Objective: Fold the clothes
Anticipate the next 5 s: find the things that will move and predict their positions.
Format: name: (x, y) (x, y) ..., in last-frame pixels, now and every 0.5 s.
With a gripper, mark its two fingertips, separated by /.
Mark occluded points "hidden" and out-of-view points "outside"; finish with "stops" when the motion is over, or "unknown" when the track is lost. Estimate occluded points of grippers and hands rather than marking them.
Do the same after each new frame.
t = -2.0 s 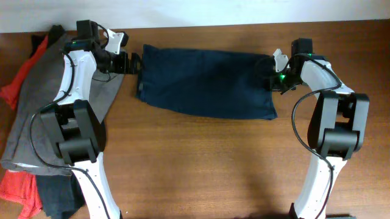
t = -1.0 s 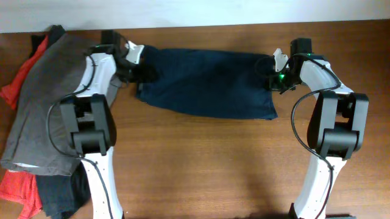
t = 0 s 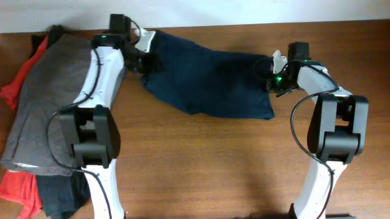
navy blue shorts: (208, 79) (224, 81) (217, 79) (214, 79) (222, 82) (230, 86) (235, 88) (239, 90) (239, 86) (239, 82) (239, 78)
robot's left gripper: (166, 67)/(167, 67) (212, 69)/(214, 69) (181, 53)/(182, 54) (167, 54)/(169, 55) (206, 58)/(207, 59) (231, 70)/(232, 71) (234, 70)/(235, 71) (233, 65)/(258, 77) (179, 45)/(206, 52) (168, 44)/(194, 50) (167, 44)/(194, 50)
robot's right gripper: (261, 87)/(261, 87) (256, 86)/(256, 86) (254, 86)/(254, 86) (252, 87)/(252, 87) (252, 87)/(252, 87) (251, 87)/(252, 87) (272, 75)/(277, 77) (292, 72)/(298, 75) (257, 83)/(274, 89) (248, 98)/(262, 101) (264, 91)/(264, 91)

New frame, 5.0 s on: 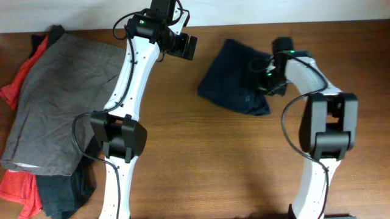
navy blue shorts: (239, 78) (318, 78) (337, 75) stops
robot's right gripper: (264, 91)/(264, 91) (338, 108)/(339, 109) (343, 99)/(343, 100) (340, 94)/(340, 95) (340, 93)/(340, 94) (327, 87)/(345, 107) (351, 50)/(377, 70) (248, 72)/(275, 75) (255, 42)/(290, 38) (281, 117)/(313, 115) (271, 136)/(302, 132)

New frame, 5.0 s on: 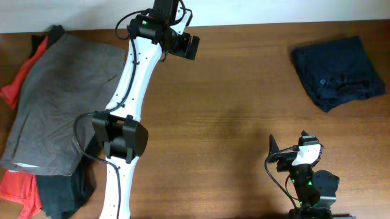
robot's left gripper: (170, 43)/(196, 50) (170, 43)/(196, 50) (151, 34)/(179, 42) outside (100, 61)/(135, 63) (111, 114)/(142, 118) (103, 133)/(136, 135) (102, 138)/(136, 140) stops

